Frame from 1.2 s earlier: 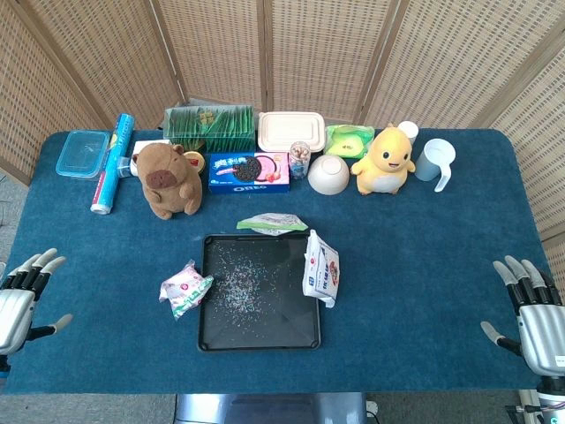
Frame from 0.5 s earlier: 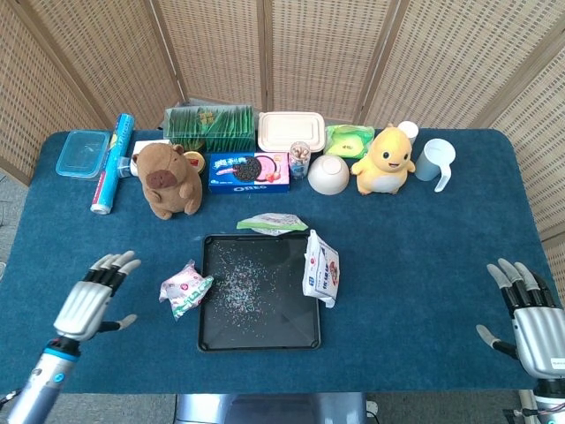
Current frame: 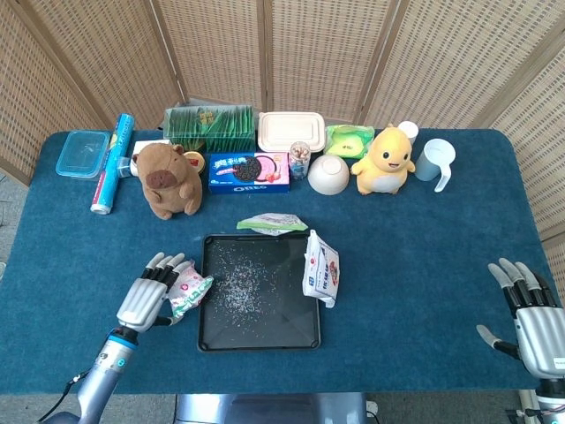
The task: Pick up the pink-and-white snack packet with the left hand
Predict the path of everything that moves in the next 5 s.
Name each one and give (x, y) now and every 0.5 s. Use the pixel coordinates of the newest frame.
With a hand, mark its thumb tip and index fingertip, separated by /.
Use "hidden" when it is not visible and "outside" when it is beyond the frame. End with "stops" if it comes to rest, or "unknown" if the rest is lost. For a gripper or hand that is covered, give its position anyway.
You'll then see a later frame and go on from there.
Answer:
pink-and-white snack packet: (186, 290) (187, 295) (183, 296) (179, 290) (178, 284) (181, 277) (183, 265) (193, 263) (194, 273) (185, 278) (180, 280)
left robot hand: (179, 317)/(191, 262) (180, 305)/(187, 265) (175, 295)/(180, 265) (174, 281)/(184, 259) (178, 262)/(194, 253) (179, 239)/(202, 247) (178, 238)/(205, 243) (197, 240)/(215, 244) (194, 251)/(209, 247) (175, 269)/(188, 248) (166, 287)/(180, 244)

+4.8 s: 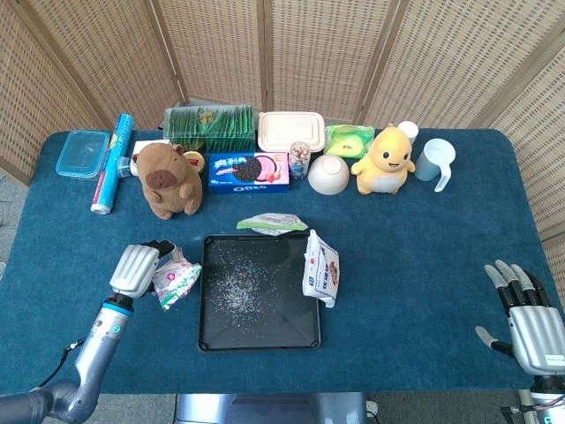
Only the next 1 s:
pink-and-white snack packet: (176, 277) (187, 284) (187, 289)
left robot hand: (162, 279)/(173, 247) (171, 298)/(190, 239) (160, 294)/(155, 238)

